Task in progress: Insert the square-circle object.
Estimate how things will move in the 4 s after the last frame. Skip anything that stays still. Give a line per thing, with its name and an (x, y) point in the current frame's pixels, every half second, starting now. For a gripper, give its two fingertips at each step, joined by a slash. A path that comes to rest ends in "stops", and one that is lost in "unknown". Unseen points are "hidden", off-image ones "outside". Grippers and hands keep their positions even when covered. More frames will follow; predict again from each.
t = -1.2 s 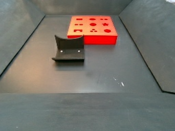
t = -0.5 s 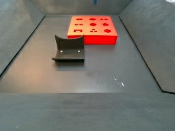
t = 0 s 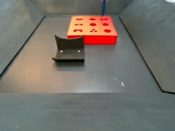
blue square-circle peg: (103, 6) (104, 6) (104, 6) (106, 6) (107, 6) (105, 9) (106, 10) (105, 14) (104, 17)
robot gripper: (106, 2)/(102, 2) (106, 2)/(102, 1) (107, 2)/(104, 1) (107, 3)/(106, 1) (108, 4)/(106, 2) (106, 6)/(105, 5) (107, 9)/(106, 7) (105, 13)/(105, 11) (104, 16)/(104, 14)

